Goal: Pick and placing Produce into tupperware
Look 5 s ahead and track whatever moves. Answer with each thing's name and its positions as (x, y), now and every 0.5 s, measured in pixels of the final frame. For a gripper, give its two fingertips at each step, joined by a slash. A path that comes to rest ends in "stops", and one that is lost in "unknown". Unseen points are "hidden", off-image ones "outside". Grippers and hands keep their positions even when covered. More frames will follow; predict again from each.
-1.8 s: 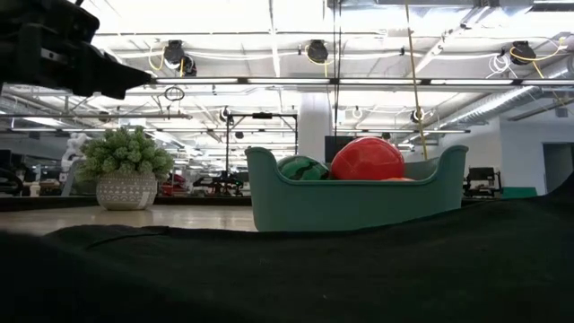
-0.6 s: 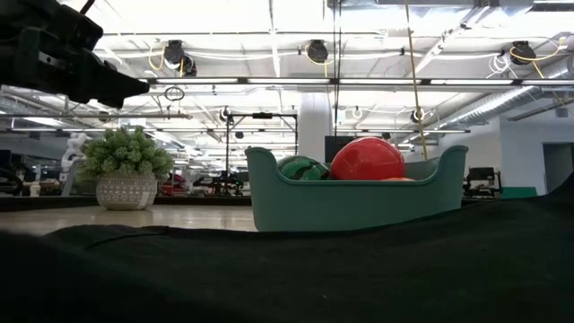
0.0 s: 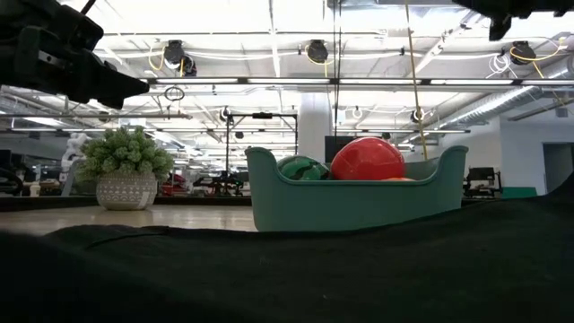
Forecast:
robot's left gripper: (148, 89)/(146, 88) (149, 84)/(147, 83) (149, 85)/(147, 84) (150, 85)/(148, 85) (148, 89)/(146, 89) (147, 97)/(145, 97) (144, 80)/(142, 79) (132, 67)/(130, 66) (136, 76)/(134, 76) (131, 73)/(128, 73) (133, 88)/(131, 87)
robot's right gripper: outside (438, 13)/(438, 13) (432, 43)/(432, 43) (432, 48)/(432, 48) (430, 75)/(430, 75) (431, 83)/(431, 83) (438, 54)/(438, 54) (445, 42)/(445, 42) (458, 46)/(458, 46) (466, 51)/(466, 51) (460, 74)/(460, 74)

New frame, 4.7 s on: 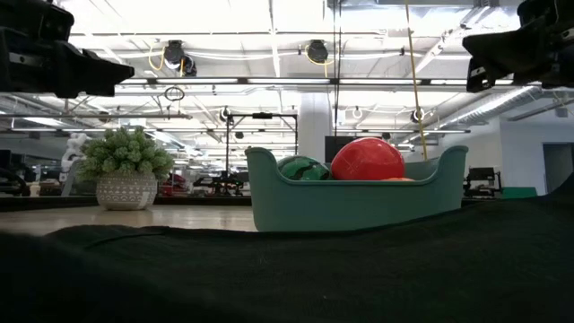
robot's left gripper: (131, 73)/(128, 73) (134, 92)/(132, 91) stops
robot's right gripper: (465, 54)/(465, 54) (460, 75)/(460, 75) (460, 77)/(460, 77) (460, 76)/(460, 76) (467, 75)/(467, 75) (466, 75)/(466, 75) (466, 75)/(466, 75) (466, 75)/(466, 75) (466, 73)/(466, 73) (466, 78)/(466, 78) (466, 79)/(466, 79)

